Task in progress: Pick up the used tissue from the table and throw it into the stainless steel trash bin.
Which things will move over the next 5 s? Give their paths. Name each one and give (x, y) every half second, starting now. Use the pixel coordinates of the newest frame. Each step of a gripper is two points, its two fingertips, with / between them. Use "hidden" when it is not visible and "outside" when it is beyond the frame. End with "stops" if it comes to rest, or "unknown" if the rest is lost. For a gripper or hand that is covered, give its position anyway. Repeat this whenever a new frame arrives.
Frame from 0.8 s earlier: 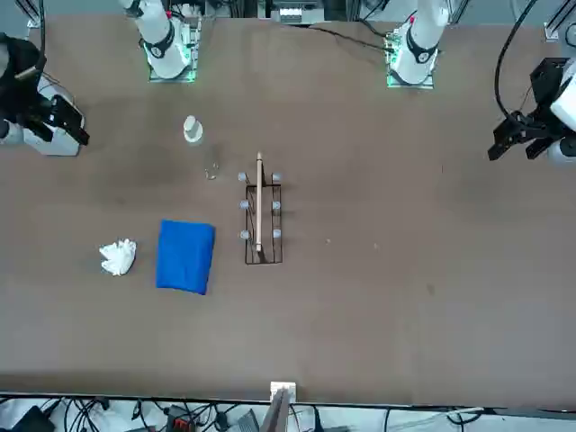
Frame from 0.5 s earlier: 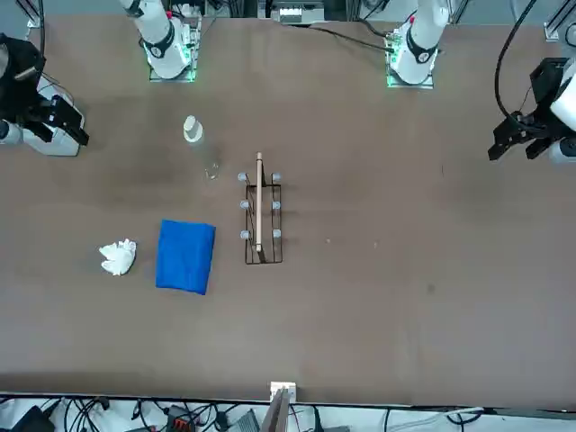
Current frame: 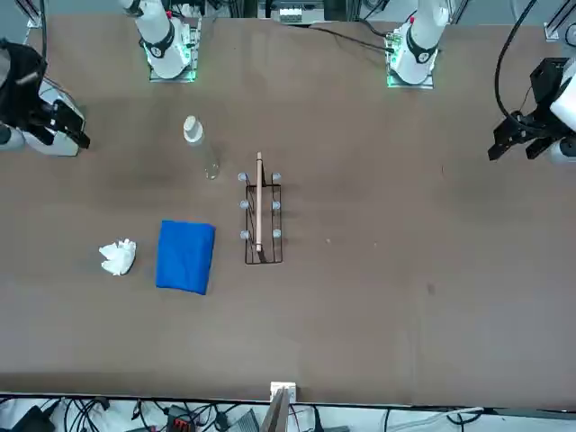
crumpled white tissue: (118, 257) (118, 257) (118, 257) (118, 257) (118, 257) (118, 257) (118, 257) (116, 254) (102, 240) (59, 191) (28, 149)
left gripper: (87, 146)/(51, 142) (102, 184)/(68, 181) (117, 223)/(84, 220) (132, 261)/(101, 259) (136, 260)/(105, 259) (138, 259)/(109, 259) (135, 258)/(114, 258) (126, 256)/(115, 256) (112, 244)/(104, 243) (69, 196)/(62, 194) (36, 155)/(31, 153)

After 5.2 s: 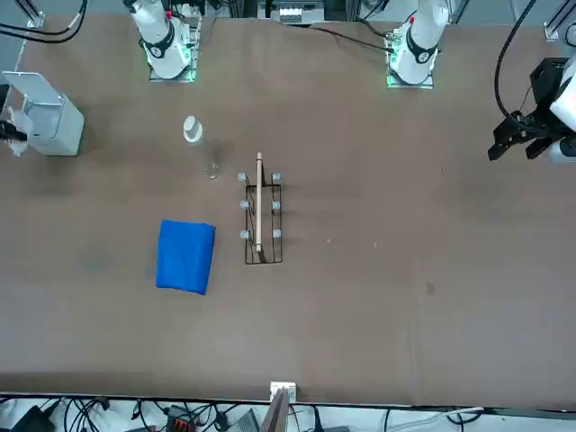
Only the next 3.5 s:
crumpled white tissue: (19, 131) (30, 112) hidden hidden hidden hidden hidden hidden
left gripper: (26, 138)/(21, 137) (35, 116)/(30, 114) (36, 107)/(18, 111) (30, 121)/(10, 124) (22, 142)/(2, 141) (41, 153)/(17, 153) (70, 160)/(40, 164) (98, 166)/(63, 174)

